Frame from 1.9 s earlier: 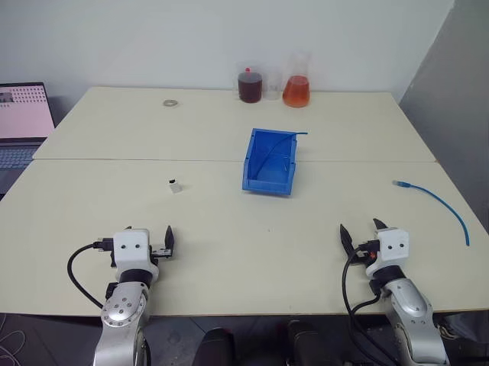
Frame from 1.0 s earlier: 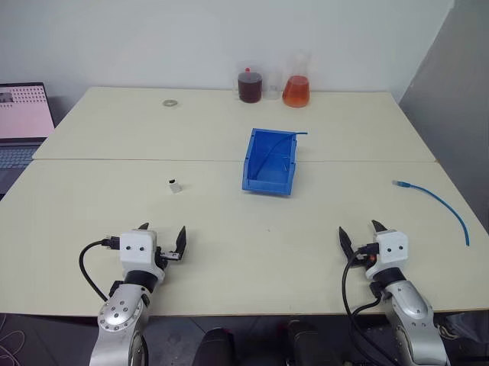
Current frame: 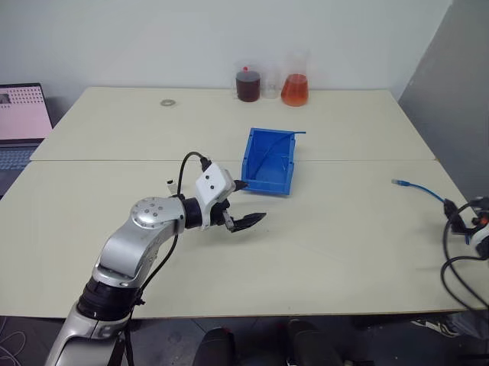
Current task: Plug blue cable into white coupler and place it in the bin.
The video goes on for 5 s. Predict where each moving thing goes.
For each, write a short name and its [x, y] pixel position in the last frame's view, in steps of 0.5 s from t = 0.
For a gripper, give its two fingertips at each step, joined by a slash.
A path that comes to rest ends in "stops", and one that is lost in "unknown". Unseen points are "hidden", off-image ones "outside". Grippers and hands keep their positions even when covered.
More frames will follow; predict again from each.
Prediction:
blue ethernet cable: [438, 201] [438, 201] [436, 201] [426, 198] [423, 197] [421, 199] [416, 202] [410, 206] [372, 222] [299, 235] [283, 237]
left gripper: [248, 185]/[267, 213] [270, 185]/[287, 217] [294, 191]/[300, 228] [294, 191]/[301, 227] [295, 192]/[301, 227] [293, 193]/[300, 229] [289, 194]/[296, 230] [285, 196]/[292, 231] [242, 211]/[250, 244] [199, 237]/[210, 268] [186, 235]/[199, 264]
right gripper: [445, 199]/[475, 197] [436, 222]/[461, 213] [441, 221]/[455, 220] [433, 221]/[444, 221] [423, 209]/[438, 210] [416, 204]/[433, 205] [416, 209]/[426, 208] [416, 214]/[420, 211] [379, 225]/[380, 221] [307, 236]/[308, 232] [291, 240]/[296, 227]

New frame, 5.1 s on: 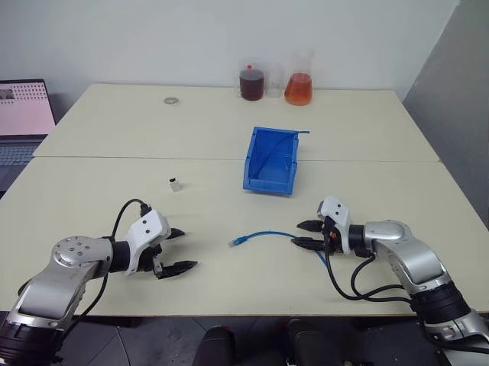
blue ethernet cable: [283, 236] [283, 236] [282, 236] [280, 235] [283, 225] [306, 194] [337, 185] stops
left gripper: [185, 233]/[198, 262] [212, 224]/[224, 252] [225, 228]/[234, 250] [228, 234]/[233, 246] [235, 233]/[237, 238] [250, 210]/[254, 216] [258, 208]/[262, 214] [258, 209]/[261, 215] [258, 210]/[261, 216] [259, 210]/[262, 217] [259, 211]/[265, 225]
right gripper: [290, 240]/[296, 226] [297, 269]/[300, 235] [295, 272]/[298, 233] [292, 267]/[297, 230] [290, 263]/[297, 227] [287, 264]/[294, 228] [274, 228]/[286, 207] [266, 216]/[275, 199] [264, 210]/[269, 202] stops

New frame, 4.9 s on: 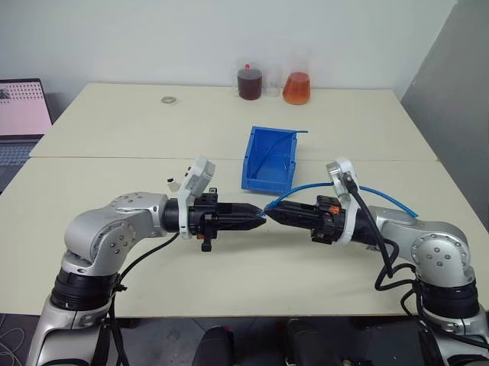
blue ethernet cable: [338, 187] [337, 188] [342, 186] [345, 185] [345, 184] [345, 184] [346, 186] [351, 195] [349, 210] [301, 198] [284, 204]
white coupler: [175, 186] [175, 186] hidden hidden [175, 186] [175, 186] [173, 186] [200, 203] [229, 240] [234, 249] [233, 250]
left gripper: [262, 210]/[267, 220] [249, 213]/[256, 242] [198, 200]/[222, 212] [155, 188]/[192, 186] [151, 191]/[186, 187] [153, 189]/[186, 186] [163, 187]/[179, 186] [197, 202]/[206, 208] [228, 236]/[233, 249] [232, 242]/[236, 257] [231, 244]/[235, 259]
right gripper: [265, 211]/[269, 205] [264, 212]/[268, 206] [271, 209]/[275, 203] [276, 206]/[280, 201] [276, 205]/[280, 200] [276, 205]/[280, 200] [276, 207]/[280, 201] [279, 216]/[283, 210] [278, 239]/[281, 233] [244, 233]/[247, 226] [235, 241]/[237, 235]

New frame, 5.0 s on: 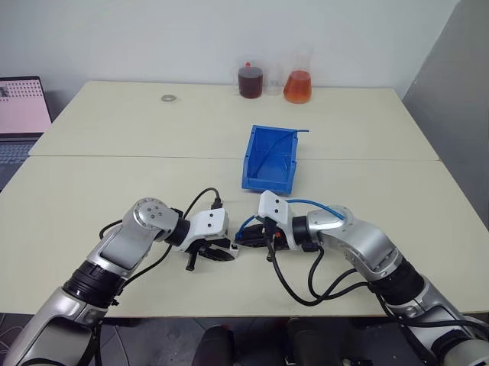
blue ethernet cable: [284, 204] [282, 205] [279, 205] [275, 205] [270, 205] [264, 207] [258, 210] [251, 214] [246, 216] stops
white coupler: [233, 250] [233, 250] [233, 250] [233, 251] [233, 251] [232, 253] [229, 256] [226, 258] [225, 260] stops
left gripper: [231, 244]/[235, 259] [231, 244]/[235, 258] [231, 244]/[235, 258] [231, 245]/[235, 259] [231, 245]/[236, 260] [231, 247]/[236, 261] [229, 249]/[234, 264] [226, 252]/[231, 265] [226, 254]/[231, 267] stops
right gripper: [235, 241]/[237, 235] [234, 242]/[236, 236] [233, 244]/[235, 237] [232, 245]/[234, 239] [231, 247]/[233, 241] [228, 249]/[231, 243] [225, 251]/[227, 245] [221, 254]/[223, 248] [218, 255]/[220, 249] stops

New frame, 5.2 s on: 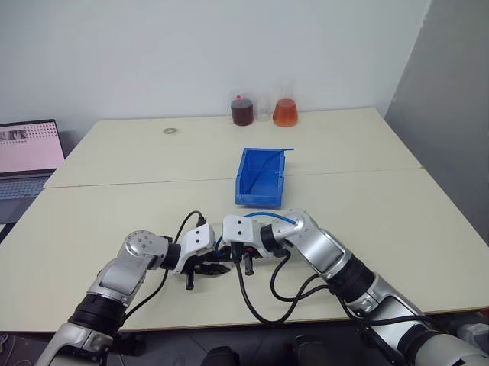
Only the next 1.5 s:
blue ethernet cable: [245, 219] [262, 213] [296, 197] [321, 120]
white coupler: [224, 263] [229, 258] [249, 239] [263, 154]
left gripper: [225, 256]/[231, 270] [225, 240]/[234, 261] [209, 207]/[225, 235] [216, 156]/[237, 183]
right gripper: [216, 258]/[219, 252] [226, 252]/[228, 245] [248, 230]/[251, 224] [266, 146]/[270, 141]

